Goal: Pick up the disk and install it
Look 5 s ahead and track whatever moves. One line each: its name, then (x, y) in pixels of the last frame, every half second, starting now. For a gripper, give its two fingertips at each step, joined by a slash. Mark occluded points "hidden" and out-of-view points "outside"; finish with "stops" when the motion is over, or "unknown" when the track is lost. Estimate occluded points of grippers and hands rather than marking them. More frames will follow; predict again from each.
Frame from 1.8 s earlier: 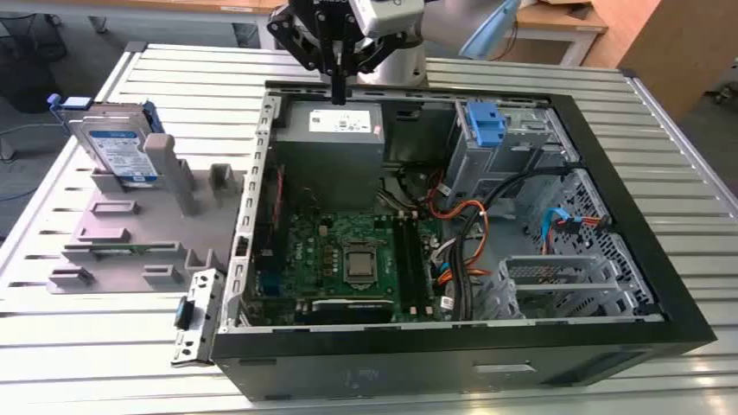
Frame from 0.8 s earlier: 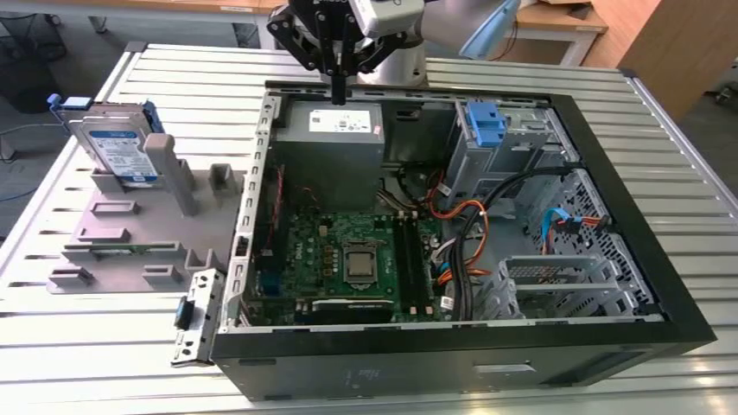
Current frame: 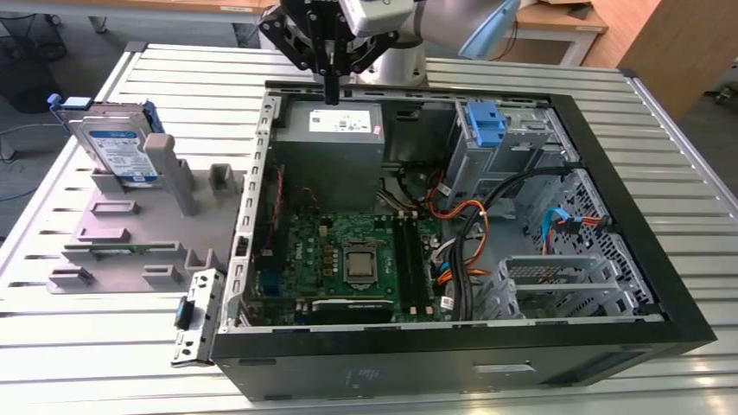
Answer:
gripper: (332, 102)/(332, 102) (330, 102)/(329, 102) (328, 102)/(327, 102) (326, 102)/(325, 102) (323, 102)/(323, 102) (321, 102)/(320, 102) (318, 102)/(318, 102) (316, 102)/(315, 101) (311, 101)/(310, 101) (304, 101)/(303, 101) (296, 101)/(296, 101)

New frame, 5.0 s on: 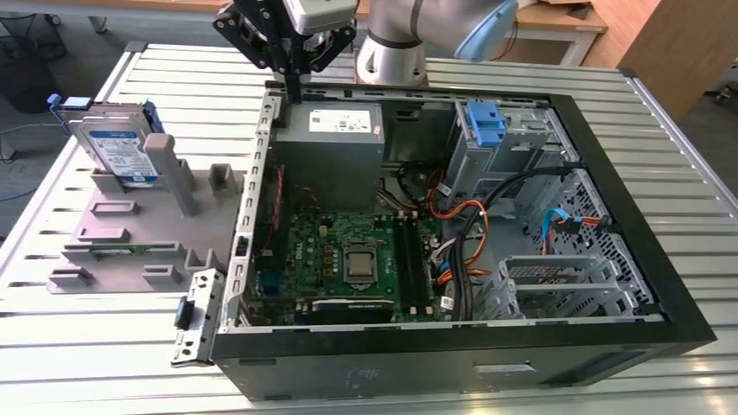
gripper: (296, 101)/(296, 101) (290, 101)/(290, 101) (289, 101)/(289, 101) (288, 101)/(288, 101) (287, 101)/(286, 101) (284, 101)/(284, 101) (277, 101)/(276, 101) (268, 101)/(268, 101) (259, 101)/(259, 101) (251, 101)/(250, 101) (246, 100)/(246, 100)

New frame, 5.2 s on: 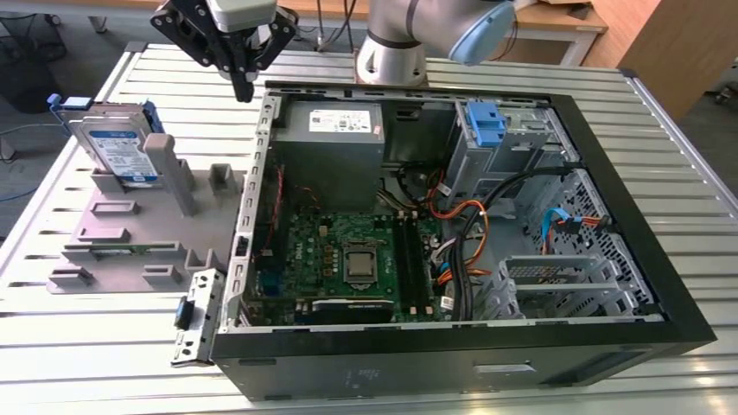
gripper: (246, 100)/(245, 100) (246, 100)/(245, 100) (244, 100)/(243, 100) (239, 100)/(239, 100) (234, 100)/(233, 100) (228, 100)/(228, 100) (226, 100)/(225, 100) stops

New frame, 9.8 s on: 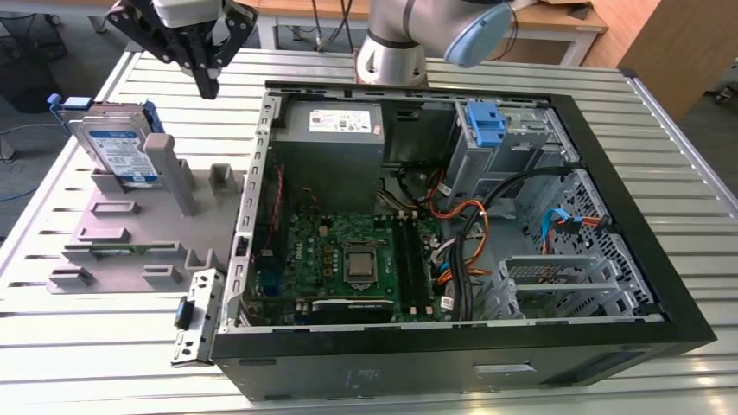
gripper: (211, 98)/(210, 98) (208, 94)/(208, 94) (205, 90)/(205, 90) (204, 89)/(203, 89) (204, 89)/(203, 89) (204, 88)/(204, 88) (205, 88)/(205, 88) (205, 85)/(204, 85) (196, 83)/(196, 83) (181, 83)/(181, 83) (168, 82)/(168, 82)

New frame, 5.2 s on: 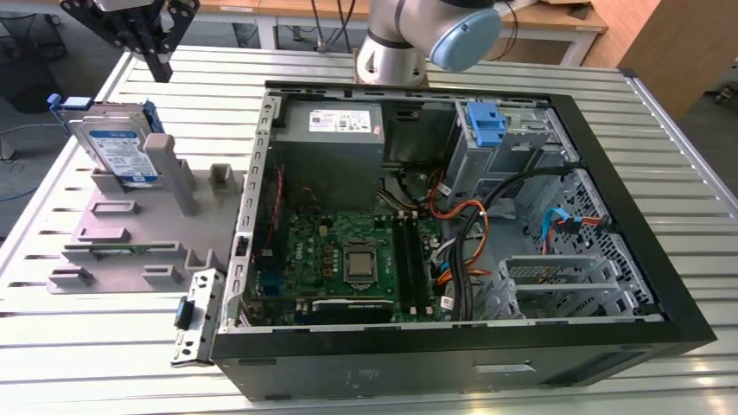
gripper: (164, 82)/(163, 82) (153, 82)/(152, 82) (141, 82)/(140, 82) (130, 84)/(130, 84) (120, 86)/(120, 86) (112, 87)/(111, 87) (106, 90)/(105, 90) (101, 93)/(100, 93) stops

